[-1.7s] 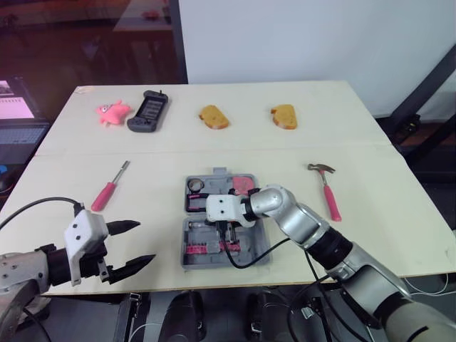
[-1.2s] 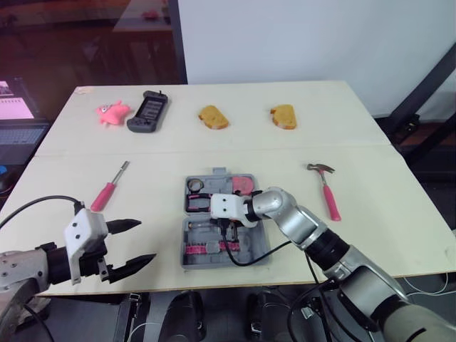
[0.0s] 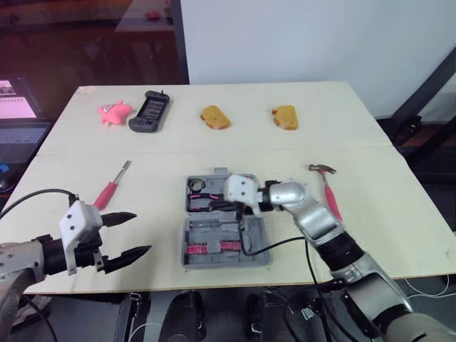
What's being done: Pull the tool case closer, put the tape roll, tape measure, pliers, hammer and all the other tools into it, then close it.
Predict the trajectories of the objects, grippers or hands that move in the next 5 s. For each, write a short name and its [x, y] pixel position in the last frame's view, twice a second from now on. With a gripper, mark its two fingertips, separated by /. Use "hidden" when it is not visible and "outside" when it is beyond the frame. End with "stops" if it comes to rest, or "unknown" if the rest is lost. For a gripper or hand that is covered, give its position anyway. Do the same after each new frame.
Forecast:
pink-handled hammer: [327, 190] [327, 190] [327, 190] [327, 190] [327, 190] [327, 190] [327, 190] [327, 191] [322, 206] [311, 235] [307, 237]
left gripper: [137, 215]/[152, 246] [88, 220]/[107, 244] [47, 224]/[69, 245] [91, 201]/[108, 226] [160, 177]/[169, 206] [181, 173]/[189, 204] [179, 181]/[188, 212] [177, 187]/[188, 218] [179, 189]/[191, 220] [182, 194]/[193, 225] [182, 192]/[192, 224]
right gripper: [209, 204]/[209, 208] [298, 193]/[290, 213] [356, 201]/[341, 223] [342, 200]/[325, 221] [326, 199]/[304, 216] [334, 197]/[313, 208] [325, 188]/[320, 196] [318, 181]/[326, 186] [312, 195]/[317, 199] [301, 219]/[303, 223] [308, 212]/[297, 215]

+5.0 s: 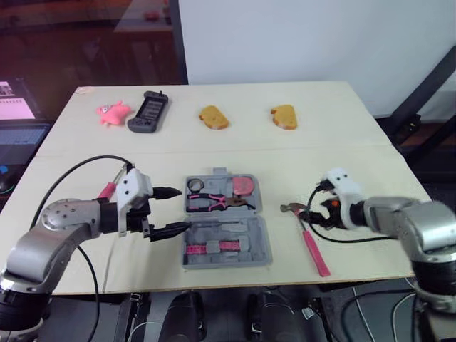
pink-handled hammer: [307, 237] [307, 237] [306, 236] [308, 234] [311, 232] [311, 225] [312, 218] [312, 212] [314, 212] [311, 194] [286, 201]
left gripper: [182, 192]/[192, 224] [175, 195]/[187, 226] [169, 198]/[183, 229] [170, 196]/[184, 227] [173, 194]/[187, 225] [178, 193]/[189, 225] [182, 192]/[192, 225] [187, 190]/[195, 225] [188, 194]/[198, 229] [184, 193]/[193, 227] [171, 202]/[183, 234]
right gripper: [308, 212]/[297, 215] [292, 202]/[306, 217] [291, 209]/[300, 216] [305, 215]/[311, 220] [317, 218]/[324, 225] [316, 217]/[320, 223] [314, 215]/[317, 220] [315, 218]/[311, 221] [318, 221]/[318, 225] [316, 203]/[319, 208] [293, 207]/[295, 211]

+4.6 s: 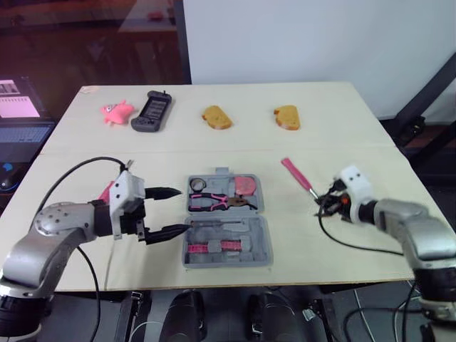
pink-handled hammer: [310, 189] [280, 204] [249, 219] [225, 232] [223, 234] stops
left gripper: [182, 192]/[192, 226] [168, 204]/[181, 236] [154, 215]/[170, 245] [143, 223]/[161, 252] [144, 219]/[163, 248] [146, 219]/[163, 248] [149, 217]/[166, 246] [155, 216]/[171, 245] [154, 217]/[170, 247] [153, 220]/[168, 250] [151, 222]/[166, 253]
right gripper: [316, 199]/[318, 203] [288, 209]/[290, 213] [260, 219]/[261, 223] [237, 227]/[237, 232] [233, 229]/[233, 234] [231, 227]/[231, 232] [228, 218]/[228, 223] [229, 220]/[229, 223] [221, 222]/[222, 224] [216, 224]/[217, 227] [214, 228]/[214, 230]

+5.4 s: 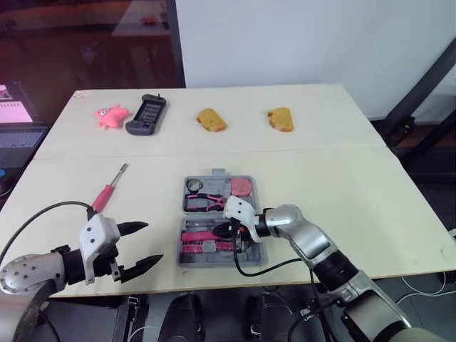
pink-handled screwdriver: [110, 187] [110, 187] [110, 187] [110, 187] [110, 187] [110, 187] [110, 187] [110, 187] [107, 187] [108, 189] [116, 218]
left gripper: [149, 224]/[164, 255] [148, 227]/[163, 258] [147, 228]/[162, 259] [130, 226]/[147, 253] [104, 221]/[124, 243] [84, 213]/[109, 232] [64, 206]/[94, 220] [73, 192]/[91, 201] [108, 181]/[109, 185] [115, 185]/[121, 188] [121, 212]/[126, 215]
right gripper: [212, 230]/[212, 233] [211, 231]/[212, 234] [210, 234]/[211, 237] [247, 211]/[243, 224] [292, 179]/[284, 206] [273, 178]/[270, 208] [253, 177]/[255, 210] [237, 177]/[241, 213] [235, 176]/[234, 213] [244, 175]/[239, 211] [241, 190]/[238, 226]

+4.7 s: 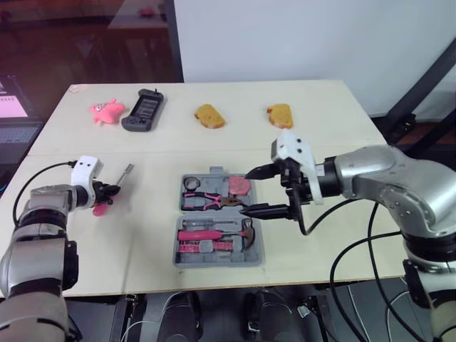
pink-handled screwdriver: [113, 191] [119, 237] [135, 250] [138, 252] [135, 247] [122, 220] [156, 211] [184, 230] [202, 246] [212, 253] [217, 254]
left gripper: [115, 186]/[120, 189] [125, 229]/[130, 233] [138, 242]/[147, 245] [133, 242]/[154, 247] [135, 243]/[144, 247] [123, 217]/[128, 222] [156, 208]/[157, 215] [181, 227]/[180, 236] [199, 242]/[198, 251] [207, 248]/[207, 258] [213, 250]/[212, 259]
right gripper: [244, 177]/[239, 212] [238, 198]/[237, 235] [234, 201]/[233, 237] [233, 199]/[231, 234] [230, 199]/[227, 234] [232, 199]/[230, 236] [260, 207]/[257, 244] [280, 212]/[274, 250] [289, 228]/[286, 268] [292, 234]/[290, 275] [293, 233]/[291, 274]

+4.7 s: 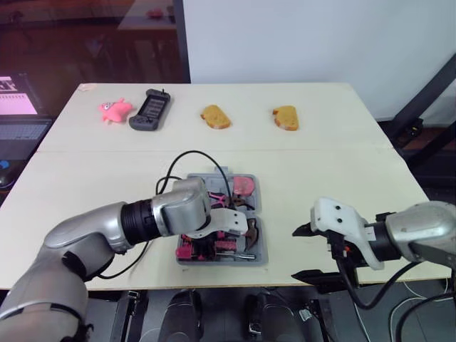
pink-handled screwdriver: [214, 254] [219, 254] [222, 254] [223, 254] [224, 254] [224, 254] [223, 254] [223, 254] [223, 254] [223, 255] [224, 259]
left gripper: [209, 249]/[209, 259] [215, 250]/[214, 259] [219, 247]/[217, 257] [219, 243]/[217, 249] [219, 242]/[218, 245] [221, 246]/[221, 248] [217, 244]/[216, 247] [176, 206]/[175, 208] [166, 206]/[166, 208] [187, 209]/[186, 211] [193, 213]/[193, 216]
right gripper: [292, 234]/[291, 276] [294, 232]/[292, 273] [294, 227]/[292, 267] [290, 217]/[288, 255] [279, 205]/[277, 243] [280, 205]/[278, 243] [283, 208]/[280, 243] [290, 209]/[286, 231] [273, 210]/[273, 213] [263, 214]/[263, 217] [257, 216]/[257, 218]

